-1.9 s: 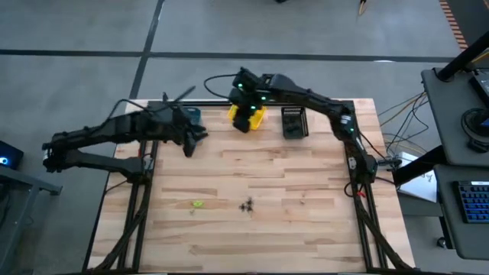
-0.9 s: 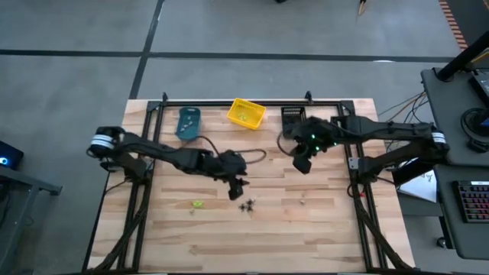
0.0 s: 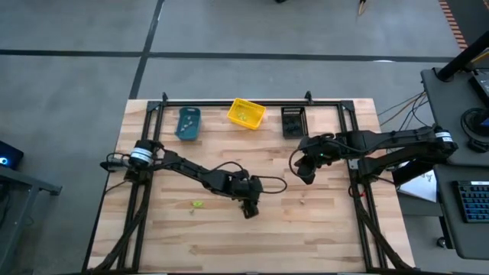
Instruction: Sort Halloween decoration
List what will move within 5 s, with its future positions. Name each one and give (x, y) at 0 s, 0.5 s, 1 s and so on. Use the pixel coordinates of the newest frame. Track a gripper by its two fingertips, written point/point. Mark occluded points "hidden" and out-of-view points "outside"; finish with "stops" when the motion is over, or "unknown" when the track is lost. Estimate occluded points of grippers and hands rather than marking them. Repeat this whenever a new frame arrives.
robot's left gripper: (256, 193)/(258, 200) (250, 196)/(252, 203) (251, 196)/(252, 200) (252, 195)/(252, 196) (253, 193)/(253, 193) (243, 168)/(243, 168) (237, 165)/(237, 165) (234, 191)/(234, 191) (221, 218)/(221, 218) (215, 227)/(215, 227) (214, 228)/(214, 228)
robot's right gripper: (295, 165)/(295, 165) (295, 165)/(295, 165) (295, 165)/(295, 165) (295, 165)/(295, 165) (295, 165)/(295, 165) (295, 165)/(295, 165) (295, 173)/(295, 173) (277, 208)/(277, 208) (272, 236)/(272, 236) (260, 239)/(260, 236) (256, 235)/(256, 227)

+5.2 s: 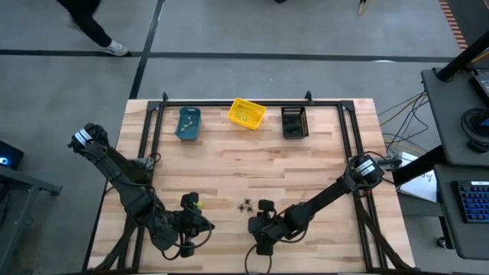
robot's left gripper: (214, 228)/(214, 228) (214, 227)/(214, 227) (214, 227)/(214, 227) (214, 225)/(214, 225) (202, 197)/(202, 197) (191, 166)/(191, 166) (182, 148)/(182, 148) (175, 136)/(175, 136) (173, 132)/(173, 132) (173, 132)/(173, 132) (189, 162)/(189, 162)
robot's right gripper: (252, 233)/(253, 225) (252, 233)/(253, 225) (251, 233)/(252, 228) (251, 231)/(251, 229) (245, 224)/(245, 222) (219, 196)/(220, 194) (201, 146)/(201, 144) (191, 122)/(192, 121) (190, 125)/(191, 123) (192, 126)/(195, 122) (225, 133)/(227, 130)

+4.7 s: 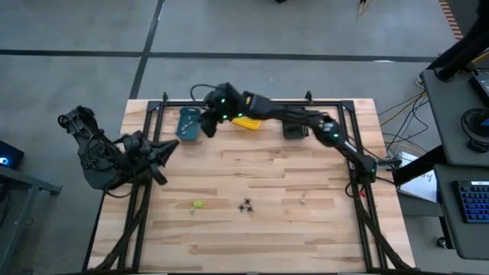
robot's left gripper: (178, 140)/(178, 140) (196, 182)/(196, 182) (206, 202)/(206, 202) (228, 198)/(228, 198) (243, 211)/(243, 211) (244, 207)/(244, 210) (239, 202)/(241, 210) (239, 204)/(240, 208) stops
robot's right gripper: (198, 121)/(200, 118) (245, 153)/(247, 150) (276, 191)/(277, 188) (292, 168)/(293, 165) (288, 161)/(288, 158) (280, 176)/(281, 173) (276, 179)/(277, 177) (275, 178)/(276, 176) (275, 178)/(276, 176) (274, 178)/(275, 176) (267, 194)/(268, 193)

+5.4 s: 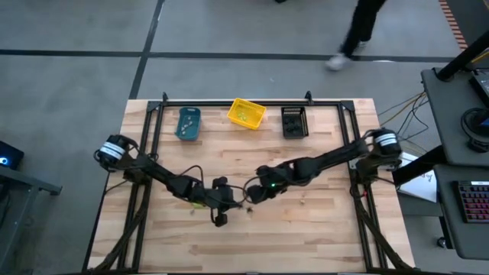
robot's left gripper: (238, 206)/(238, 206) (238, 206)/(238, 206) (237, 207)/(237, 207) (237, 207)/(237, 207) (238, 206)/(238, 206) (237, 206)/(237, 206) (237, 206)/(237, 206) (235, 205)/(235, 205) (228, 194)/(228, 194) stops
robot's right gripper: (253, 199)/(255, 198) (246, 201)/(250, 200) (247, 210)/(249, 203) (243, 208)/(244, 200) (244, 208)/(245, 200) (240, 212)/(241, 204) (242, 209)/(243, 206) (243, 207)/(243, 207) (242, 203)/(242, 203) (242, 192)/(242, 192) (241, 177)/(241, 177)

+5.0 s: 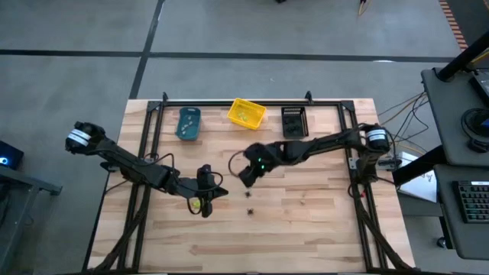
robot's left gripper: (228, 193)/(228, 193) (229, 188)/(229, 188) (233, 170)/(233, 170) (231, 165)/(231, 165) (229, 174)/(229, 174) (240, 182)/(240, 186) (245, 190)/(245, 196) (245, 192)/(246, 197) (246, 194)/(246, 194) (246, 193)/(246, 193) (247, 198)/(247, 198)
robot's right gripper: (241, 177)/(241, 177) (270, 136)/(270, 136) (295, 114)/(295, 114) (290, 114)/(291, 114) (284, 114)/(287, 113) (282, 128)/(285, 126) (286, 154)/(290, 151) (288, 159)/(291, 157) (288, 159)/(291, 157) (287, 167)/(290, 166) (266, 187)/(269, 187)

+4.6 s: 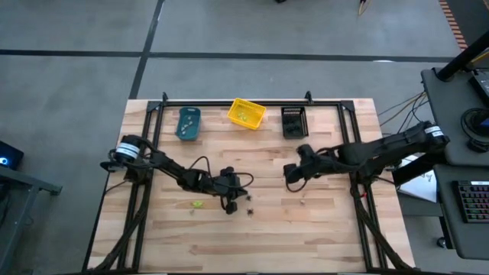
robot's left gripper: (247, 193)/(247, 193) (246, 199)/(246, 199) (245, 199)/(245, 199) (245, 199)/(245, 199) (245, 199)/(245, 199) (237, 194)/(237, 194) (232, 173)/(232, 173) (231, 170)/(231, 170) (231, 166)/(231, 166) (227, 174)/(227, 174) (201, 198)/(201, 198)
robot's right gripper: (284, 174)/(288, 174) (264, 190)/(268, 189) (250, 197)/(256, 195) (247, 203)/(252, 200) (250, 201)/(251, 201) (256, 182)/(256, 182) (277, 127)/(277, 127) (298, 118)/(299, 118) (297, 117)/(299, 116) (291, 115)/(294, 114) (280, 129)/(283, 127)

